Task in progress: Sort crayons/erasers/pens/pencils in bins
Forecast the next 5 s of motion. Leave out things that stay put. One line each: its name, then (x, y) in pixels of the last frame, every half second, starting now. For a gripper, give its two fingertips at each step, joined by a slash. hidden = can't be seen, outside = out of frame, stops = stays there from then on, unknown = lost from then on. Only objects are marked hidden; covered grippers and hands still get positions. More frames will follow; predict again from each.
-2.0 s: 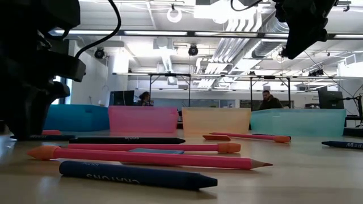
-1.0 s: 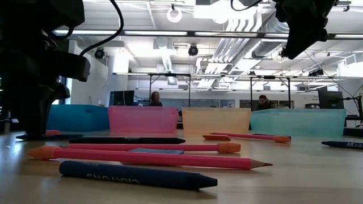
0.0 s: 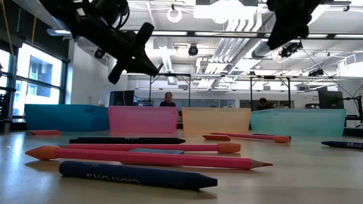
dark blue crayon: (158, 70) (150, 80) (142, 90) (142, 106) (142, 122) (148, 129) (154, 130) stops
robot's left gripper: (157, 73)/(157, 73) (144, 81)/(144, 81) (139, 93)/(139, 93) (139, 95)/(139, 95) (137, 117)/(137, 117) (136, 118)/(139, 119) (142, 87)/(145, 86) (133, 61)/(136, 58) (115, 70)/(119, 66) (108, 68)/(112, 64) (107, 68)/(111, 64)
robot's right gripper: (267, 46)/(270, 50) (252, 42)/(257, 45) (237, 56)/(243, 58) (230, 67)/(236, 69) (227, 66)/(233, 69) (224, 62)/(230, 65) (225, 59)/(229, 63) (215, 35)/(218, 40) (212, 24)/(213, 31) (208, 63)/(210, 67) (214, 103)/(216, 106)

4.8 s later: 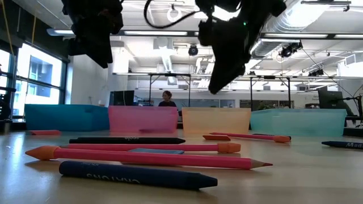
pink eraser: (217, 138) (217, 138) (217, 138) (217, 138) (216, 138) (218, 138) (210, 113) (200, 82) (212, 101) hidden hidden
robot's left gripper: (107, 68)/(111, 64) (109, 69)/(112, 65) (109, 69)/(113, 65) (110, 69)/(114, 65) (106, 70)/(110, 67) (98, 73)/(102, 71) (99, 73)/(102, 71) (117, 67)/(119, 65) stops
robot's right gripper: (211, 91)/(213, 94) (216, 115)/(218, 118) (219, 133)/(219, 131) (221, 144)/(221, 141) (223, 145)/(223, 144) (222, 141)/(223, 141) (207, 106)/(209, 107) (200, 82)/(203, 83) (209, 100)/(211, 101) (214, 114)/(216, 114) (214, 118)/(218, 118)

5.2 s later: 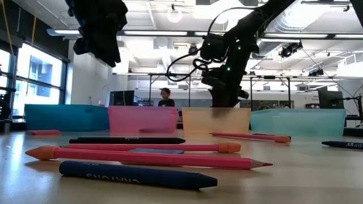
black pen: (127, 141) (127, 141) (127, 141) (127, 141) (127, 141) (127, 141) (134, 138) (150, 131) (166, 124) (205, 90) (238, 33)
robot's left gripper: (115, 67)/(119, 63) (115, 66)/(119, 59) (123, 53)/(124, 42) (107, 59)/(109, 45) (93, 95)/(94, 85) (96, 127)/(98, 123) (96, 152)/(96, 155) (100, 152)/(99, 153) (119, 145)/(119, 145) (183, 101)/(184, 100) (226, 46)/(227, 44)
robot's right gripper: (214, 117)/(220, 118) (210, 88)/(216, 90) (209, 62)/(217, 66) (212, 54)/(219, 59) (214, 55)/(221, 60) (215, 56)/(222, 61) (216, 57)/(223, 61) (233, 44)/(238, 50) (259, 18)/(261, 28) (269, 2)/(269, 14) outside

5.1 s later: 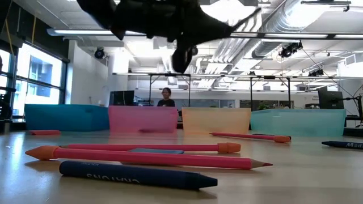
black pen: (244, 21) (235, 1) (233, 2) (230, 2) (229, 3) (231, 6) (246, 21) (279, 53) (284, 61) (278, 93) (285, 107)
robot's left gripper: (231, 34)/(231, 32) (230, 10)/(230, 9) (226, 13)/(226, 12) (224, 13)/(224, 12) (223, 15)/(223, 14) (223, 17)/(223, 13) (218, 51)/(219, 41) (210, 66)/(213, 58) (205, 53)/(207, 47) (176, 57)/(180, 53) (166, 66)/(169, 62)
robot's right gripper: outside outside outside outside outside/(230, 1) outside/(230, 0) (244, 15)/(245, 16) (272, 43)/(272, 43) (275, 53)/(275, 53) (269, 84)/(269, 84) (278, 101)/(278, 101)

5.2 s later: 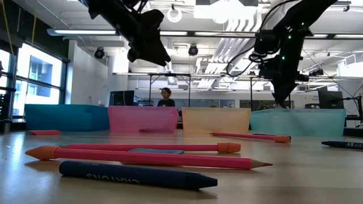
robot's left gripper: (166, 65)/(170, 62) (147, 76)/(151, 75) (134, 82)/(137, 82) (127, 85)/(130, 85) stops
robot's right gripper: (279, 104)/(279, 104) (279, 114)/(280, 114) (274, 114)/(281, 114) (263, 93)/(270, 94) (264, 81)/(270, 85) (277, 69)/(284, 76) (300, 76)/(306, 80) (337, 108)/(339, 108) (343, 126)/(340, 122) outside outside

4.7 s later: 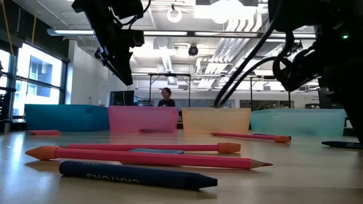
dark blue crayon: (355, 146) (355, 146) (355, 146) (301, 76) (250, 39) (199, 2) (196, 2) (192, 2) (189, 2) stops
robot's left gripper: (129, 85)/(131, 85) (129, 85)/(131, 85) (129, 85)/(131, 83) (140, 74)/(141, 68) (161, 59)/(162, 47) (186, 12)/outside (192, 5)/outside outside outside outside (191, 2)/outside
robot's right gripper: outside outside outside (299, 78)/(300, 78) (231, 34)/(231, 34) (198, 4)/(198, 4) (191, 1)/(191, 1) (190, 6)/(190, 6) stops

